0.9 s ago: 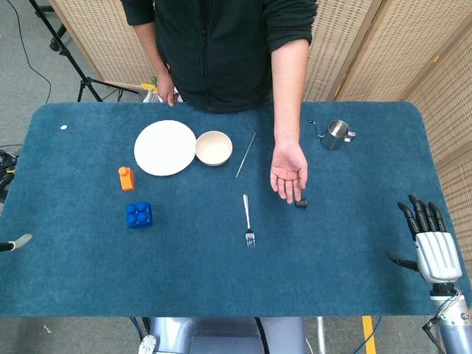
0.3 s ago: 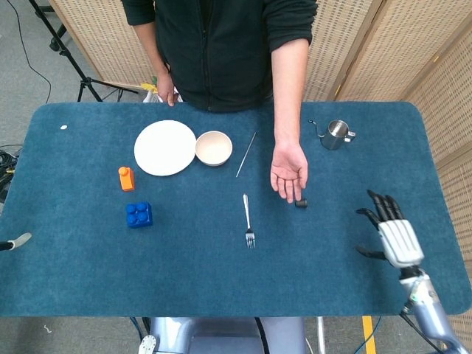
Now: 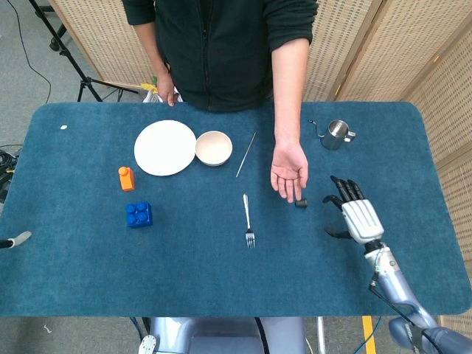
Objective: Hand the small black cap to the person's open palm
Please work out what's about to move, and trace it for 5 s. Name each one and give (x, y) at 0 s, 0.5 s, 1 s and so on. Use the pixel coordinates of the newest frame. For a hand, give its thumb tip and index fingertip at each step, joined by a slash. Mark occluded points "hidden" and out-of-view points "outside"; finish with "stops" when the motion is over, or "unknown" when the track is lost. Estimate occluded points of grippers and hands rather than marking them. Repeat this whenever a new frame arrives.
small black cap: (301, 203) (301, 203) (301, 203) (301, 203) (302, 203) (309, 202) (350, 196) (343, 189) (300, 184) (284, 178) (294, 182)
left robot hand: (31, 233)/(0, 174) (37, 232)/(21, 173) (40, 232)/(27, 174) (41, 232)/(27, 173) (40, 231)/(27, 173) (40, 231)/(28, 174) (39, 233)/(27, 175) (39, 233)/(25, 174) (37, 232)/(23, 173) stops
right robot hand: (324, 229)/(323, 201) (307, 212)/(303, 192) (303, 209)/(302, 194) (301, 208)/(302, 196) (302, 208)/(302, 197) (308, 207)/(309, 196) (349, 201)/(351, 191) (343, 195)/(345, 184) (301, 190)/(303, 178) (287, 186)/(283, 167) (302, 192)/(296, 142)

